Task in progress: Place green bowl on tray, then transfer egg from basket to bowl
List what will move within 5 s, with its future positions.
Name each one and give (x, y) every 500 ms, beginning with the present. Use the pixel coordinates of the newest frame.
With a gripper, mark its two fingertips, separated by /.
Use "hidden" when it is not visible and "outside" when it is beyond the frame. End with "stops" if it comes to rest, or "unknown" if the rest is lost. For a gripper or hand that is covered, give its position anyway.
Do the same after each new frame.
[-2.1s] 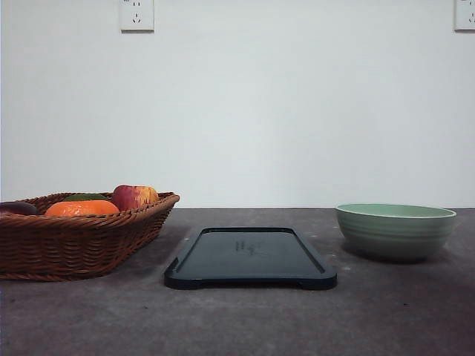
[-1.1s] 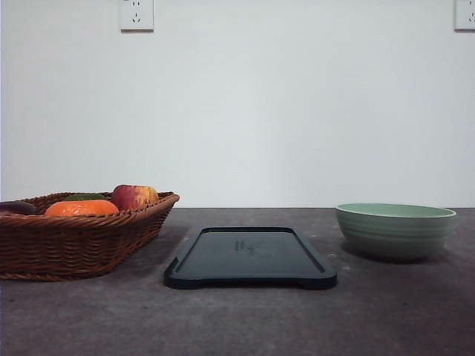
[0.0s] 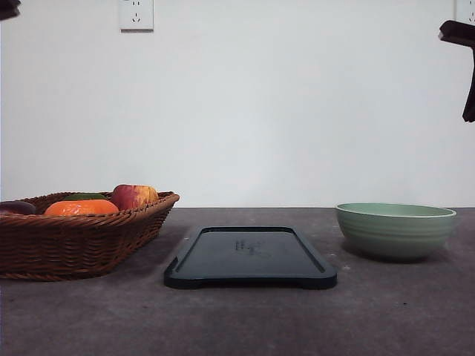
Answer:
green bowl: (396, 231) (396, 231) (396, 231) (396, 231) (393, 215) (345, 162) (257, 181) (246, 225) (242, 227) stops
robot's left gripper: outside outside/(15, 109) outside/(15, 109) outside/(15, 109) outside/(17, 108) outside/(19, 106) outside/(20, 105) outside/(20, 105) outside/(19, 106) outside/(7, 118) outside/(4, 121)
robot's right gripper: (467, 121)/(468, 121) (463, 131)/outside (458, 139)/outside (437, 201)/(461, 205) (452, 228)/(452, 228) (385, 140)/(385, 140) (290, 170)/(290, 170) (278, 220)/(289, 222) (277, 173)/(293, 175) (281, 133)/(297, 137) (370, 143)/(388, 146)

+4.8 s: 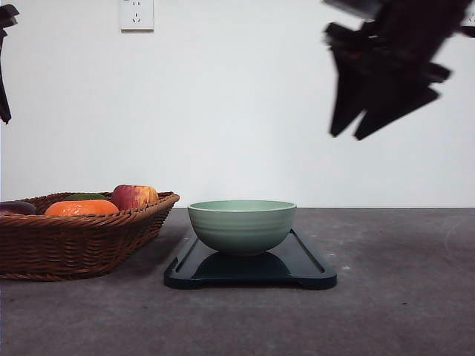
brown egg: hidden hidden hidden hidden hidden hidden hidden hidden (122, 131) (210, 127) (246, 197)
robot's left gripper: outside/(4, 121) outside/(23, 117) (37, 114)/(64, 107) (67, 174)/(94, 173) (73, 213)/(99, 214) (64, 233)/(91, 234) (72, 234)/(86, 234) (68, 220)/(83, 221) (124, 139)/(138, 134) (214, 127)/(228, 122) (250, 201)/(265, 199)
robot's right gripper: (327, 137)/(344, 140) (417, 150)/(437, 153) (421, 146)/(440, 148) stops

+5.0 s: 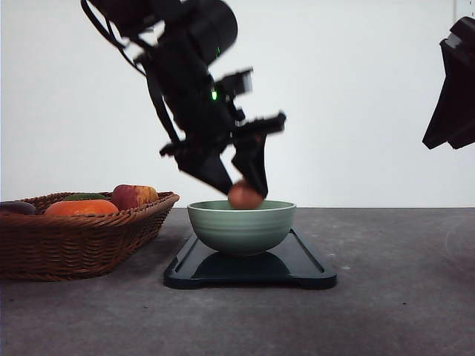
robot's left gripper: (250, 201)/(265, 199) (249, 231)/(265, 230) (241, 232)/(268, 231) (229, 161)/(254, 156) (157, 122)/(181, 116) (33, 131)/(61, 125) outside/(14, 123) outside outside outside outside
robot's right gripper: (423, 147)/(442, 149) (423, 147)/(442, 149) (423, 147)/(442, 149) (423, 147)/(442, 149) (423, 147)/(442, 149) (423, 147)/(442, 149) (426, 149)/(444, 151) (431, 149)/(432, 149) stops

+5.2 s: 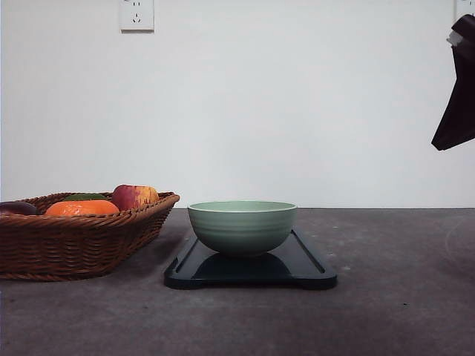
robot's right gripper: (430, 148)/(432, 149) (436, 147)/(437, 148) outside outside outside stops

